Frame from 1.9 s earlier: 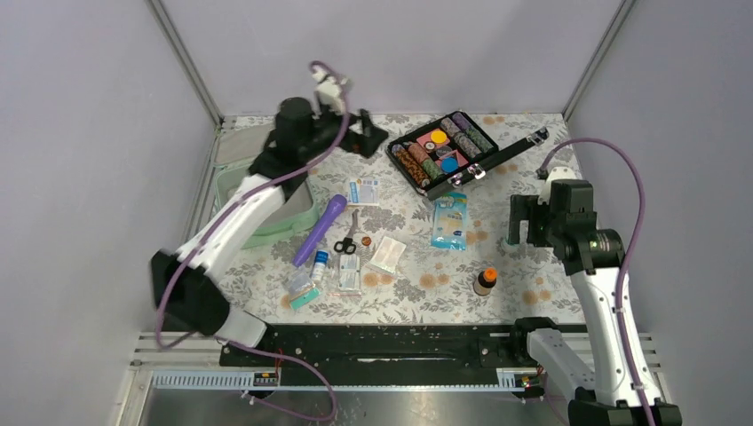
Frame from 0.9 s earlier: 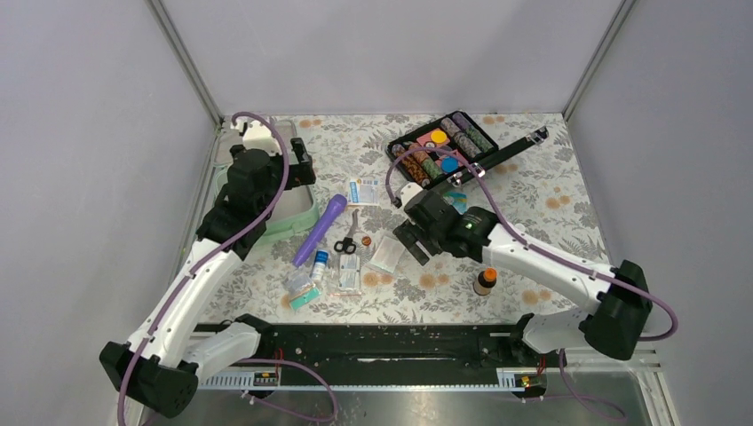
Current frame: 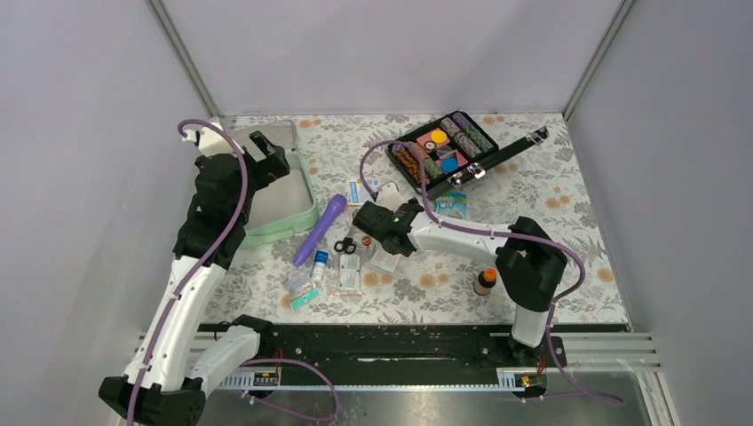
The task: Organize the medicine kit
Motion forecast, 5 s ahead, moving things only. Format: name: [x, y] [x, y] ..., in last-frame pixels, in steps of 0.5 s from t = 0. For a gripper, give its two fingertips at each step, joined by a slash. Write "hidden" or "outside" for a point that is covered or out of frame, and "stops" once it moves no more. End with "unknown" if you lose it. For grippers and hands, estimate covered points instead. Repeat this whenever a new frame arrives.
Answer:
blue cotton swab pouch: [449, 221] [451, 222] [449, 227] [432, 243] [428, 246] [428, 246] [428, 246] [402, 227] [377, 198] [360, 169] [346, 153]
white gauze packet: [387, 254] [387, 254] [387, 254] [374, 266] stops
robot's left gripper: [245, 163]/[280, 147] [242, 164]/[277, 149] [243, 164]/[278, 150] [247, 168]/[282, 154] [259, 178]/[296, 178] [278, 191]/[312, 199] [270, 184]/[304, 195] [266, 178]/[293, 177] [282, 169]/[308, 177] [310, 161]/[329, 173] [323, 159]/[338, 166]
robot's right gripper: [406, 239]/[428, 228] [435, 240]/[452, 233] [426, 244]/[443, 237] [394, 259]/[402, 255] [399, 261]/[400, 241] [413, 254]/[406, 239] [415, 249]/[411, 242] [410, 244]/[410, 244] [366, 181]/[366, 181] [359, 140]/[359, 140] [351, 135]/[351, 135]

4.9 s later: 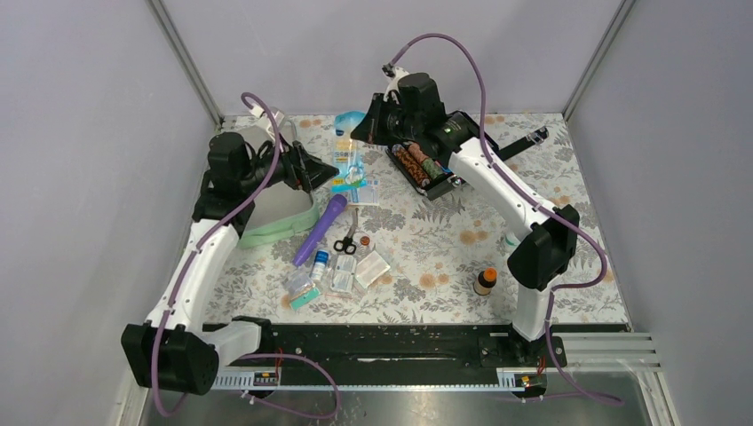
blue cotton swab pouch: [347, 153] [342, 154] [285, 150] [254, 178] [246, 197] [242, 202] [246, 202] stops
robot's left gripper: [322, 160]/[338, 168] [335, 159]/[335, 159] [281, 146]/[282, 146] [242, 188]/[244, 188] [244, 204]/[245, 204] [235, 210]/[236, 209] [245, 202]/[246, 202] [231, 210]/[242, 205] [228, 186]/[243, 181] [304, 198]/[323, 203] [309, 221]/[329, 225]
robot's right gripper: [352, 135]/[352, 135] [348, 138]/[348, 138] [370, 165]/[392, 159] [394, 176]/[416, 169] [404, 179]/[426, 172] [404, 179]/[427, 173] [405, 180]/[427, 174] [405, 181]/[428, 176] [407, 186]/[430, 176] [461, 264]/[473, 239] [483, 287]/[491, 260]

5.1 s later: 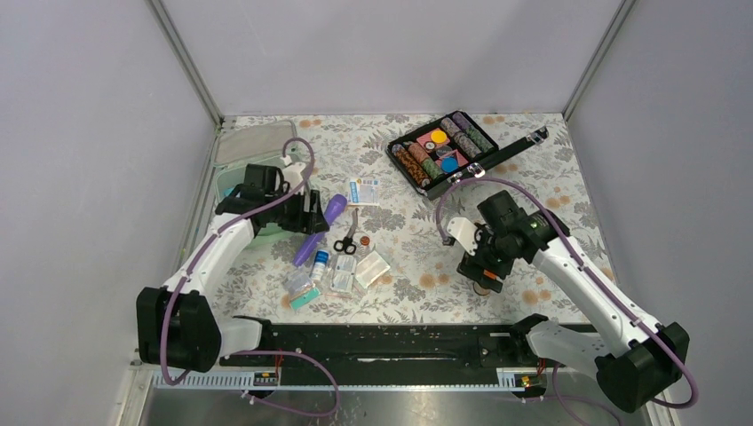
clear bag with teal strip: [301, 291] [301, 291] [301, 290] [299, 289] [290, 273] [273, 260] hidden hidden hidden hidden hidden
robot's left gripper: [309, 223]/[329, 227] [289, 259]/[302, 278] [287, 275]/[297, 295] [291, 276]/[298, 290] [297, 239]/[303, 252] [269, 216]/[283, 229] [277, 259]/[293, 273] [277, 269]/[284, 275] [277, 265]/[283, 270] [275, 269]/[275, 270] [272, 207]/[273, 207]
robot's right gripper: [483, 286]/[491, 260] [473, 271]/[483, 245] [470, 271]/[480, 245] [469, 270]/[479, 244] [467, 271]/[477, 245] [467, 268]/[478, 242] [466, 268]/[476, 242] stops

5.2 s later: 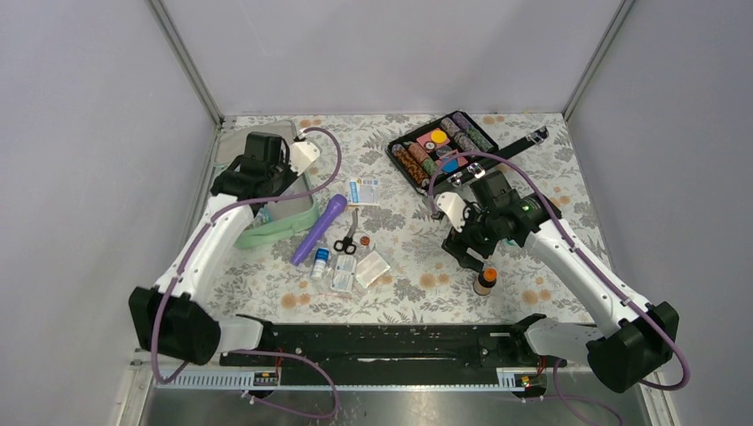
white and blue sachet pack: [364, 192] [364, 192] [364, 192] [364, 192] [364, 192] [364, 192] [366, 191] [368, 186] [348, 165] [301, 153] [277, 181]
robot's left gripper: [274, 181]/[274, 181] [245, 162]/[246, 163] [232, 176]/[232, 176] [240, 201]/[240, 205] [282, 172]/[291, 195] [334, 173]/[354, 176] [342, 191]/[356, 189] [353, 184]/[354, 184] [353, 149]/[353, 149] [287, 148]/[288, 148] [274, 171]/[275, 172]

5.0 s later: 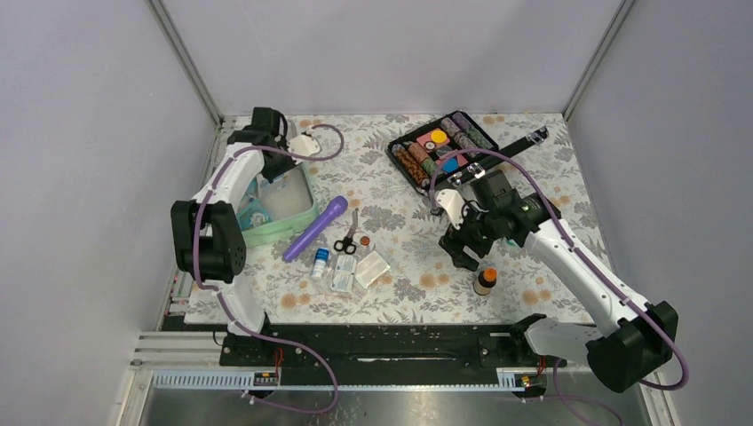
robot's left gripper: [274, 174]/[275, 174] [272, 197]/[272, 198] [271, 195]/[271, 196] [264, 187]/[271, 203] [257, 193]/[270, 215] [247, 186]/[261, 207] [298, 179]/[321, 196] [313, 245]/[327, 251] [323, 254]/[333, 259] [315, 251]/[333, 260] [316, 261]/[324, 266]

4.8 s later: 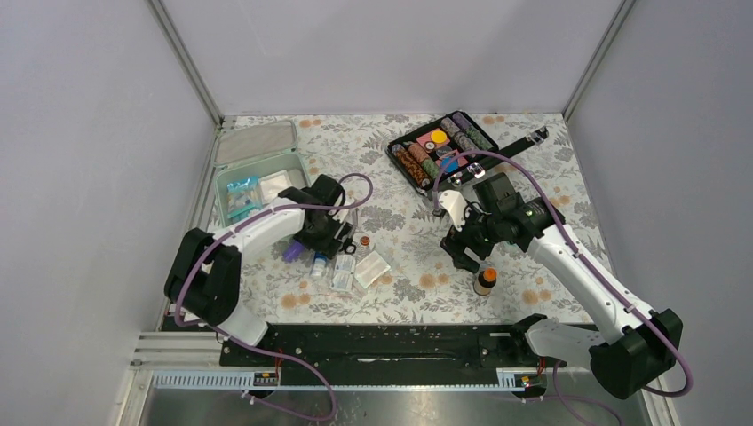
small white bottle with blue label: [319, 264] [313, 262] [284, 195] [265, 193] [254, 187] [254, 186] hidden [254, 186] [255, 187] [257, 188] hidden
robot's left gripper: [311, 248]/[331, 259] [316, 261]/[322, 265] [297, 197]/[303, 199] [264, 191]/[271, 191] [242, 180]/[257, 181] [240, 142]/[275, 144] [257, 197]/[290, 193] [249, 175]/[250, 175] [241, 178]/[242, 178] [241, 162]/[254, 159] [307, 232]/[320, 233]

